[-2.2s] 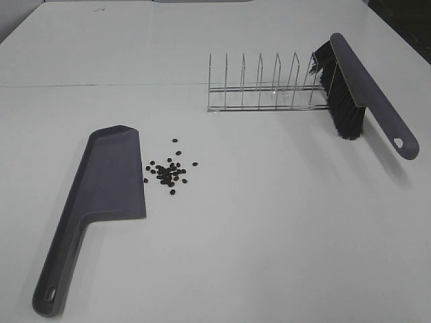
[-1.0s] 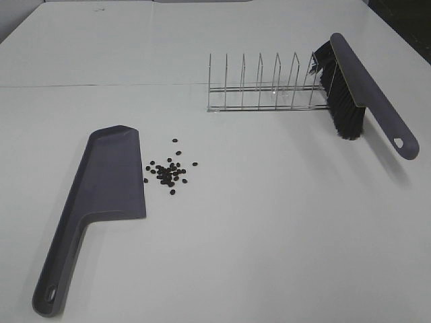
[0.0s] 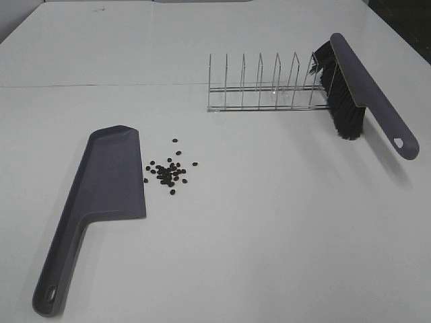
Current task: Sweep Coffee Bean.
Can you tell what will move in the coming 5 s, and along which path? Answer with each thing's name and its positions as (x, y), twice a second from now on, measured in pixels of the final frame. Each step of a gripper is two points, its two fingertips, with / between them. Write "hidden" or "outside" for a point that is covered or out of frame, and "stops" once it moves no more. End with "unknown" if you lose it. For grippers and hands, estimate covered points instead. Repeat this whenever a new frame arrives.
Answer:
dark purple dustpan: (96, 203) (96, 203) (96, 203) (96, 203) (96, 203) (94, 203) (90, 203) (87, 201) stops
left gripper: outside outside outside outside (11, 237)/(63, 230) (35, 248)/(84, 241) (51, 239)/(78, 238) (51, 240)/(77, 238) (49, 241)/(75, 240) stops
right gripper: outside outside outside outside outside outside outside outside (394, 66)/(425, 59) (340, 59)/(381, 51) (340, 80)/(368, 75)

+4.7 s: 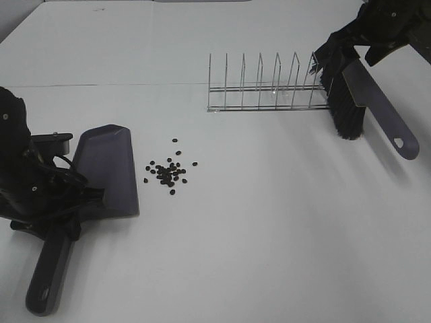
dark purple dustpan: (87, 203) (86, 203) (86, 203) (83, 199) (81, 196) (80, 195) (84, 195) (88, 195) (88, 197) (87, 198) (84, 202)
purple brush with black bristles: (358, 94) (353, 91) (371, 71) (366, 92) (361, 113) (333, 131) (272, 146) (232, 158) (190, 161) (158, 142) (199, 122)
coffee beans: (168, 172) (168, 172) (168, 172) (168, 172) (168, 172) (168, 172) (168, 172) (168, 172) (167, 172) hidden (111, 183)
left gripper: (49, 241)/(75, 240) (48, 242)/(75, 241) (47, 242)/(74, 241) (40, 236)/(66, 236) (34, 230)/(58, 232) (30, 226)/(55, 230) (36, 227)/(61, 232) (40, 226)/(66, 232) (39, 228)/(65, 234) (38, 229)/(65, 235) (32, 233)/(59, 239)
right gripper: (331, 73)/(370, 65) (344, 82)/(367, 78) (357, 67)/(378, 61) (348, 88)/(370, 81) (339, 109)/(362, 101) (309, 127)/(332, 119) (248, 141)/(271, 133) (207, 152)/(230, 142) (168, 151)/(191, 140) (142, 132)/(166, 119) (180, 115)/(204, 104)

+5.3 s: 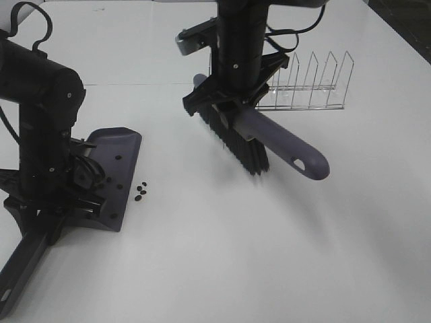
dark purple dustpan: (80, 206) (77, 208) (75, 211) (73, 213) (73, 213) (73, 213) (69, 211) (74, 196) (81, 184) stops
purple brush with black bristles: (253, 131) (240, 133) (226, 136) (201, 151) (154, 194) (128, 170) (194, 119) (308, 80) (375, 102) (382, 131) (369, 126)
coffee beans: (108, 186) (105, 189) (102, 191) (100, 192) (99, 192) hidden (73, 189) (81, 183) (88, 176) stops
left gripper: (25, 238)/(52, 244) (21, 241)/(48, 248) (18, 244)/(44, 251) (15, 246)/(42, 253) (15, 246)/(42, 253) (15, 246)/(42, 253) (15, 248)/(43, 253) (28, 232)/(55, 235) (38, 217)/(64, 220) (39, 213)/(65, 217) (39, 213)/(65, 217)
right gripper: (227, 127)/(249, 117) (216, 128)/(239, 118) (204, 129)/(228, 118) (180, 141)/(204, 131) (129, 176)/(154, 167) (109, 157)/(135, 145) (178, 110)/(203, 98) (289, 71)/(317, 58) (359, 95)/(386, 83) (367, 126)/(394, 116) (353, 118)/(379, 109)

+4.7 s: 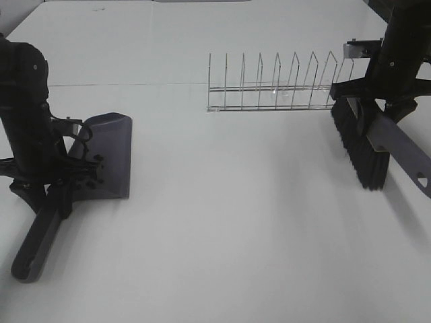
dark purple dustpan: (82, 182) (82, 182) (82, 182) (82, 182) (82, 182) (82, 182) (87, 175) (92, 167) (99, 157) stops
purple brush with black bristles: (377, 139) (364, 117) (356, 105) (351, 97) (350, 93) (351, 92) (353, 93) stops
coffee beans: (90, 174) (90, 174) (90, 174) (90, 174) (90, 174) (90, 174) (93, 166) (97, 157) (102, 149) stops
left gripper: (39, 213)/(65, 217) (39, 213)/(65, 217) (39, 213)/(65, 217) (39, 213)/(65, 217) (39, 213)/(65, 217) (39, 213)/(65, 217) (45, 206)/(70, 210) (52, 197)/(77, 200) (60, 187)/(84, 190) (62, 184)/(92, 186) (51, 188)/(97, 190)
right gripper: (362, 134)/(389, 125) (347, 107)/(373, 99) (341, 96)/(366, 89) (338, 88)/(363, 83) (337, 85)/(362, 80) (337, 84)/(363, 80) (345, 61)/(378, 57) (354, 33)/(396, 29) outside outside outside

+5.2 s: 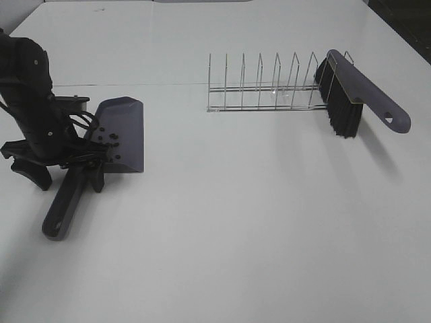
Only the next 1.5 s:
left gripper: (46, 190)/(98, 192) (18, 172)/(68, 172) outside outside

